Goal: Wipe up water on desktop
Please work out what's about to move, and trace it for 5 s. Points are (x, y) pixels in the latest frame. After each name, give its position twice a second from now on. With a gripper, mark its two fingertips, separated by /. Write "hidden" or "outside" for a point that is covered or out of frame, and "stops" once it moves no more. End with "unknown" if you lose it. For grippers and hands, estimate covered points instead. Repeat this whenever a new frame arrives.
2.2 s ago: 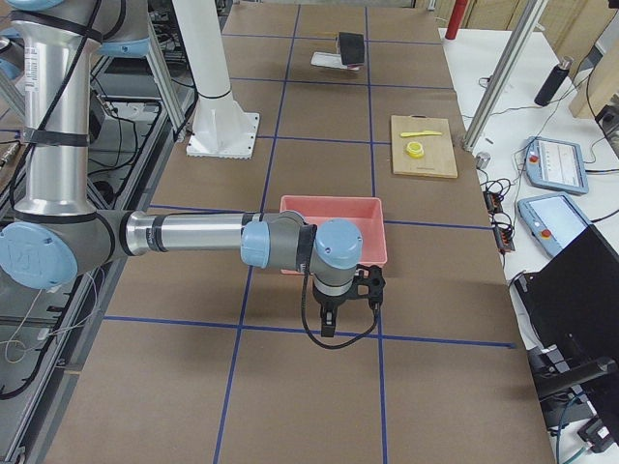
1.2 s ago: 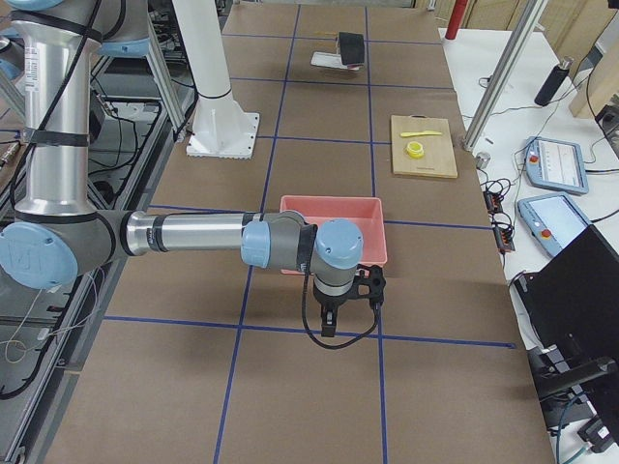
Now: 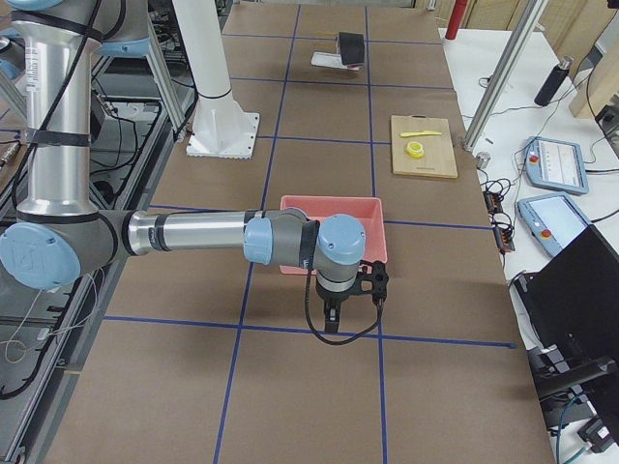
robot's left gripper: outside outside outside/(354, 2) (352, 16)/(352, 19) (350, 29)/(349, 31) (345, 32)/(344, 33) (344, 33)/(343, 34) stops

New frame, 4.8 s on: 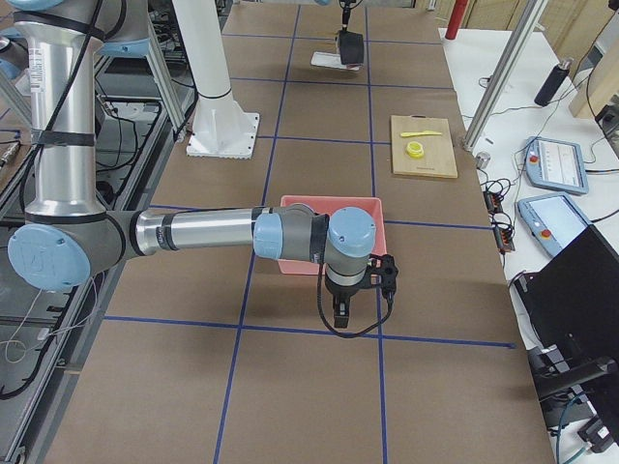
dark grey cloth: (351, 48) (350, 47) (359, 45) (368, 42) (376, 42) (378, 58) (373, 73) (361, 87) (349, 101) (342, 102) (335, 104)
robot's left gripper: (342, 37)/(342, 37) (340, 36)/(340, 36) (346, 30)/(346, 30) (362, 21)/(362, 21) (372, 25)/(372, 25) (374, 40)/(374, 40) (370, 62)/(370, 62) (361, 74)/(361, 74) (347, 82)/(348, 82) (335, 83)/(335, 83) (329, 84)/(329, 84)
robot's right gripper: (339, 285)/(339, 320) (340, 285)/(340, 320) (345, 276)/(346, 311) (359, 236)/(367, 268) (352, 159)/(365, 185) (343, 122)/(360, 140) (329, 98)/(346, 113) (321, 91)/(338, 104) stops

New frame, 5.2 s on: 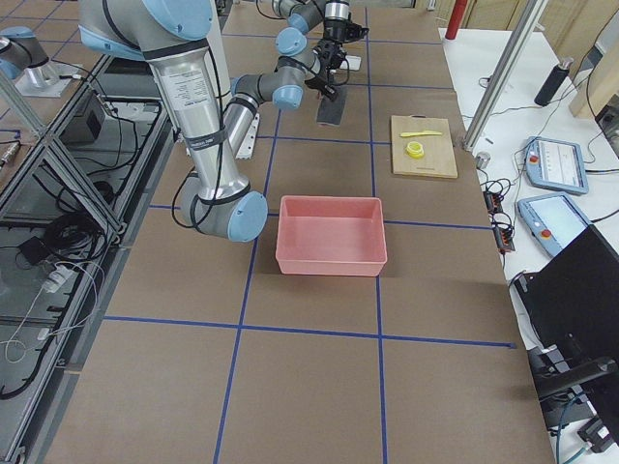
dark grey cloth: (332, 105) (333, 106) (337, 115) (342, 128) (346, 144) (347, 168) (345, 186) (328, 180) (308, 171) (298, 161) (305, 163)
robot's left gripper: (329, 85)/(329, 85) (329, 85)/(329, 85) (333, 84)/(336, 84) (340, 70)/(354, 67) (357, 54)/(369, 52) (366, 41)/(377, 40) stops
robot's right gripper: (323, 93)/(334, 100) (327, 95)/(331, 99) (329, 97)/(329, 98) (334, 106)/(335, 107) (344, 132)/(345, 133) (348, 166)/(349, 166) (344, 183)/(345, 183) (323, 177)/(324, 178) (303, 160)/(304, 161) (293, 142)/(294, 142) (312, 156)/(313, 157)

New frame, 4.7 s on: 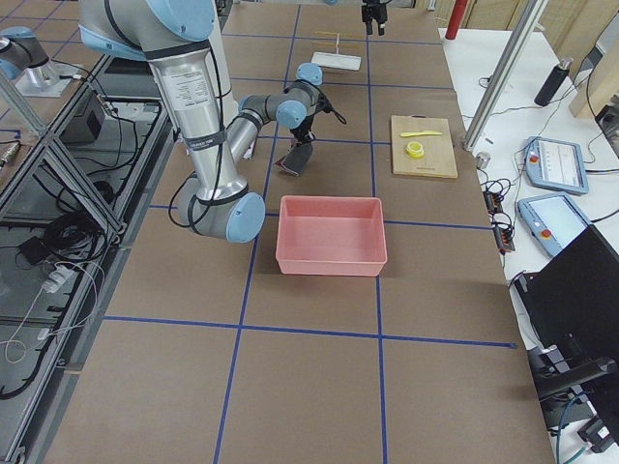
dark grey cloth: (296, 159) (311, 166) (325, 173) (339, 180) (340, 182) (322, 178) (305, 173) (315, 176) (339, 181) (363, 182) (384, 163)
robot's right gripper: (298, 145)/(299, 146) (322, 161)/(323, 162) (351, 178)/(352, 178) (364, 182)/(364, 182) (349, 174)/(350, 175) (323, 162)/(324, 162) (302, 159)/(302, 160) (317, 173)/(317, 174) (346, 182)/(346, 183) (369, 175)/(370, 175) (385, 146)/(386, 147)

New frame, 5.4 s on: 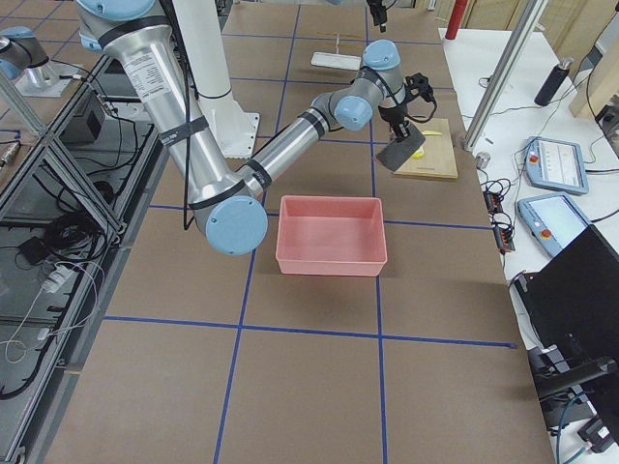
dark grey cloth: (400, 149) (373, 180) (347, 210) (325, 224) (321, 239) (319, 241) (319, 242) hidden hidden hidden hidden
robot's left gripper: (375, 29)/(381, 35) (374, 29)/(380, 35) (374, 29)/(380, 35) (374, 30)/(380, 36) (373, 29)/(379, 35) (369, 16)/(374, 23) outside/(361, 5) outside/(345, 6) stops
robot's right gripper: (400, 139)/(401, 140) (386, 176)/(386, 177) (350, 198)/(350, 200) (329, 204)/(330, 207) (332, 204)/(333, 228) (342, 226)/(341, 253) (341, 264)/(341, 295) (334, 287)/(332, 320) (331, 299)/(328, 333) (328, 292)/(324, 325) (329, 290)/(324, 323)

